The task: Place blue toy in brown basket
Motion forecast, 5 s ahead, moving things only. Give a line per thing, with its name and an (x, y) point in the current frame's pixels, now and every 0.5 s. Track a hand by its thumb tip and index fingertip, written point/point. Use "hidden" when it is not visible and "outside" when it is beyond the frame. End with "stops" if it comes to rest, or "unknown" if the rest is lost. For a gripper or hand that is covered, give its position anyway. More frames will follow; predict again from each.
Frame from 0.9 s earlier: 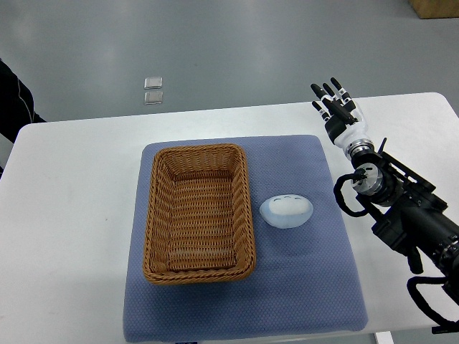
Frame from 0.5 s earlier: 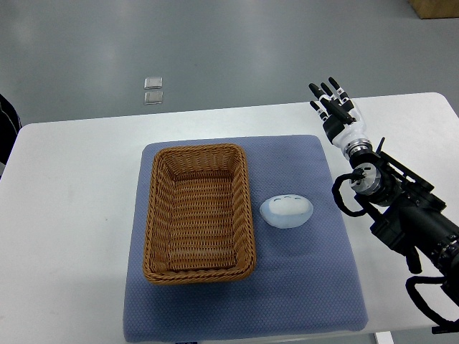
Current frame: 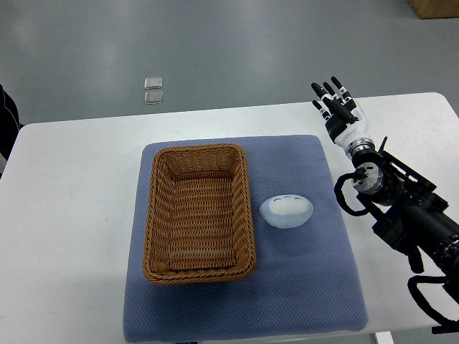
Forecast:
light blue plush toy: (286, 211) (286, 211) (286, 211) (286, 211) (286, 211) (286, 211) (286, 211) (287, 212) (288, 217) (292, 219) (291, 191)
five-fingered robot hand: (326, 99)/(334, 77) (327, 96)/(335, 73) (329, 89)/(336, 59) (305, 103)/(303, 53) (301, 141)/(276, 89) (307, 186)/(269, 147) (310, 217)/(264, 186) (308, 226)/(264, 197) (304, 227)/(269, 206) (298, 219)/(276, 206) (295, 188)/(276, 177)

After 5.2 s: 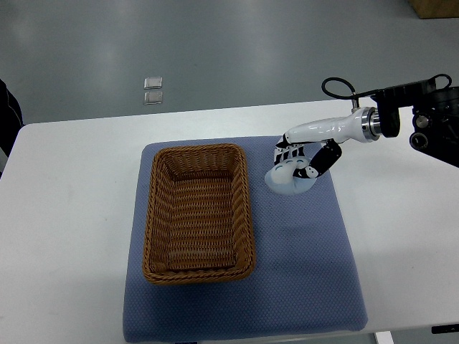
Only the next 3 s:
light blue plush toy: (290, 177) (223, 176) (203, 198) (200, 206) (197, 208) (194, 203) (194, 203)
five-fingered robot hand: (294, 174)/(275, 163) (228, 175)/(208, 160) (208, 197)/(189, 182) (206, 206)/(187, 192) (207, 209)/(186, 198) (209, 196)/(184, 177) (219, 138)/(207, 107)

